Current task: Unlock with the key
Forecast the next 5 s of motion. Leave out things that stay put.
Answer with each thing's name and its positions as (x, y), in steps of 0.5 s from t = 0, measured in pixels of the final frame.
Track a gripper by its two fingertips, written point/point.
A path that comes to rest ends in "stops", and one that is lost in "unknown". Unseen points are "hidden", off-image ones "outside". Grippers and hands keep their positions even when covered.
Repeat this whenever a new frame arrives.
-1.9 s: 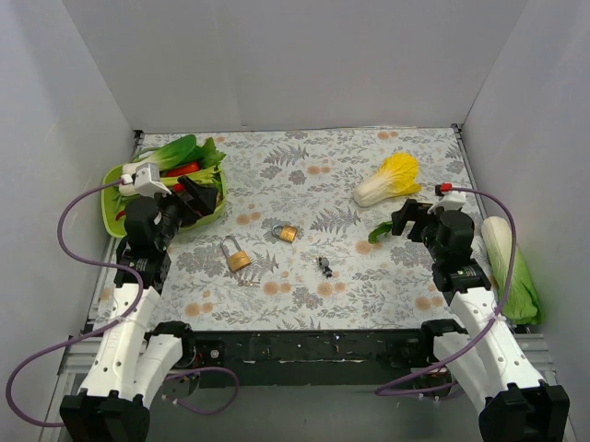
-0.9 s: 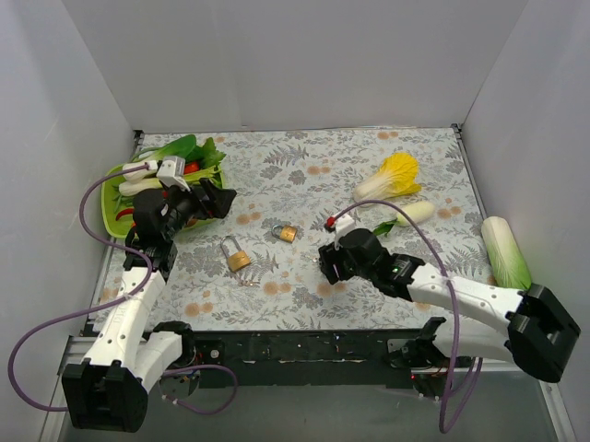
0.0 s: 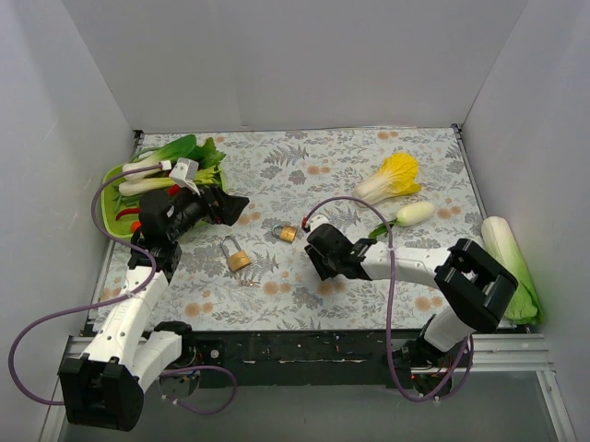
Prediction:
key with black-and-white charm: (324, 265) (324, 265) hidden hidden (304, 251) (297, 247) (297, 244) (301, 243) (306, 246) (305, 248) (305, 280)
robot's left gripper: (223, 191)/(248, 198) (223, 191)/(248, 198) (240, 198)/(261, 212) (278, 224)/(279, 246) (290, 235)/(283, 258) (302, 249)/(294, 270) (300, 254)/(297, 263) (300, 257)/(300, 258) (301, 252)/(301, 253) (299, 256)/(300, 257) (291, 290)/(292, 290)
robot's right gripper: (320, 270)/(331, 263) (319, 266)/(326, 261) (319, 267)/(326, 262) (309, 261)/(314, 255) (300, 257)/(303, 250) (292, 253)/(295, 246) (294, 244)/(298, 238) (299, 242)/(302, 235) (309, 251)/(313, 245) (310, 260)/(319, 238) (300, 277)/(300, 257)

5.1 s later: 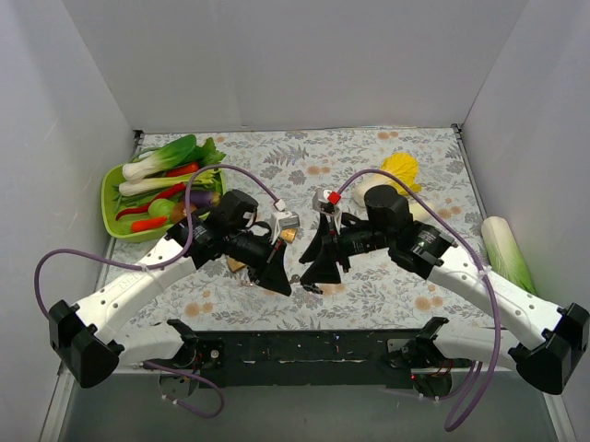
key with black-and-white charm: (305, 285) (299, 283) (300, 289) (293, 291) (296, 291) (297, 261) (300, 253) (302, 247) (301, 253) (301, 267) (301, 280)
robot's left gripper: (291, 292)/(292, 293) (290, 297)/(290, 298) (290, 296)/(291, 297) (289, 294)/(289, 295) (277, 259)/(293, 282) (281, 231)/(294, 244) (292, 233)/(297, 240) (297, 233)/(299, 236) (298, 234)/(299, 234) (303, 244)/(303, 245) (302, 260)/(302, 261)
robot's right gripper: (299, 280)/(299, 262) (294, 285)/(293, 274) (292, 283)/(291, 281) (290, 282)/(290, 282) (294, 273)/(294, 273) (295, 249)/(295, 249) (299, 237)/(299, 237) (301, 234)/(301, 234) (303, 236)/(303, 236) (299, 263)/(301, 249) (300, 270)/(302, 255)

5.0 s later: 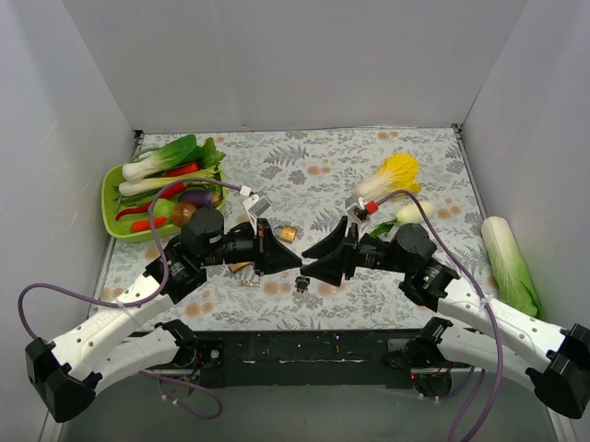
key with black-and-white charm: (301, 280) (302, 274) (303, 276) (305, 286) (341, 241) (346, 249) (345, 250) (350, 250) (348, 252) stops
robot's left gripper: (302, 260)/(302, 261) (300, 260)/(301, 260) (300, 260)/(301, 260) (300, 264)/(301, 267) (275, 237)/(298, 234) (274, 252)/(299, 239) (276, 237)/(300, 223) (282, 223)/(308, 215) (275, 229)/(301, 227) (276, 229)/(300, 229) (282, 228)/(301, 229)
robot's right gripper: (300, 270)/(302, 255) (299, 271)/(300, 266) (298, 274)/(299, 270) (299, 275)/(299, 275) (337, 233)/(337, 233) (346, 238)/(346, 238) (347, 242)/(347, 242) (346, 243)/(346, 243) stops

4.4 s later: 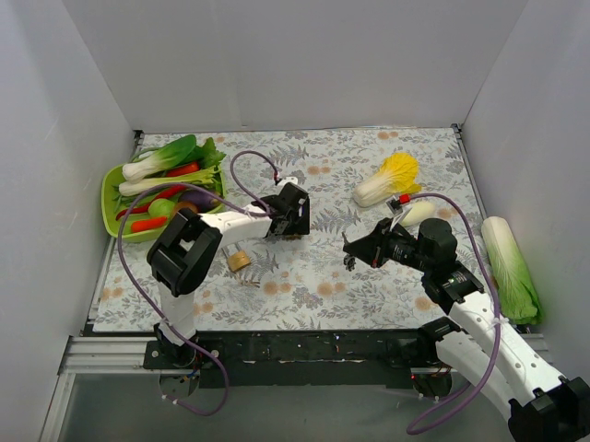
key with black-and-white charm: (348, 256) (347, 256) (345, 255) (347, 258) (332, 273) (320, 283) (318, 279) (316, 275) stops
small brass padlock: (289, 232) hidden hidden (289, 234) (296, 238) (301, 241) stops
robot's left gripper: (277, 228)/(302, 228) (281, 228)/(301, 229) (282, 229)/(300, 230) (284, 233)/(299, 233) (292, 243)/(306, 239) (296, 243)/(310, 237) stops
robot's right gripper: (344, 246)/(344, 246) (344, 246)/(344, 246) (345, 248)/(345, 248) (345, 249)/(345, 249) (330, 277)/(330, 277) (316, 274)/(316, 274) (309, 264)/(309, 264) (309, 261)/(309, 261) (310, 260)/(310, 260) (310, 258)/(310, 258) (310, 264)/(310, 264)

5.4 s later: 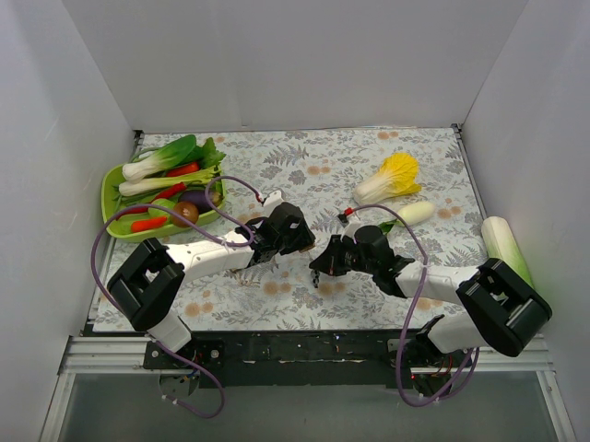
key with black-and-white charm: (315, 274) (315, 273) (315, 273) (315, 271) (313, 269) (313, 267) (313, 266) (314, 264) (317, 258) (320, 251) (322, 247)
small brass padlock: (303, 242) (303, 242) (303, 241) (303, 240) (303, 239) hidden hidden hidden (315, 226) (316, 221) (317, 216)
robot's left gripper: (298, 242)/(312, 236) (298, 241)/(312, 236) (298, 241)/(312, 235) (297, 240)/(311, 234) (297, 237)/(311, 231) (297, 236)/(311, 229) (299, 237)/(313, 232) (302, 239)/(316, 234) (306, 233)/(319, 229) (311, 223)/(324, 220) (314, 218)/(326, 217)
robot's right gripper: (310, 264)/(310, 264) (310, 262)/(310, 262) (312, 261)/(312, 261) (310, 259)/(310, 259) (310, 255)/(310, 255) (308, 253)/(308, 253) (309, 251)/(309, 251) (311, 250)/(311, 250) (315, 246)/(315, 246) (318, 237)/(318, 237) (319, 234)/(319, 234)

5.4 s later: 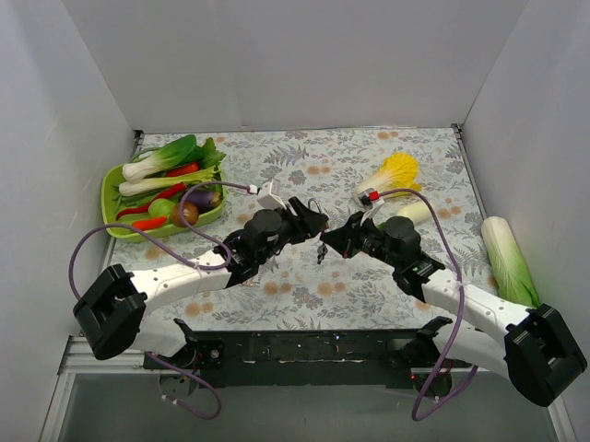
key with black-and-white charm: (322, 249) (323, 250) (321, 254) (319, 256) (318, 252) (320, 249) (332, 245) (333, 258) (337, 264) (333, 268) (334, 268)
small brass padlock: (318, 216) (320, 225) (318, 229) (317, 230) (316, 228) (315, 226) (327, 220) (324, 236) (324, 243) stops
robot's left gripper: (314, 220)/(326, 216) (312, 228)/(325, 223) (311, 233)/(324, 227) (310, 235)/(323, 228) (311, 233)/(324, 227) (312, 231)/(324, 224) (293, 226)/(314, 219) (298, 229)/(311, 236) (304, 227)/(311, 230) (304, 229)/(311, 233) (308, 234)/(315, 238)
robot's right gripper: (320, 236)/(320, 236) (320, 242)/(326, 239) (318, 243)/(328, 237) (316, 245)/(326, 239) (312, 239)/(319, 235) (315, 234)/(317, 232) (325, 229)/(327, 229) (326, 244)/(327, 243) stops

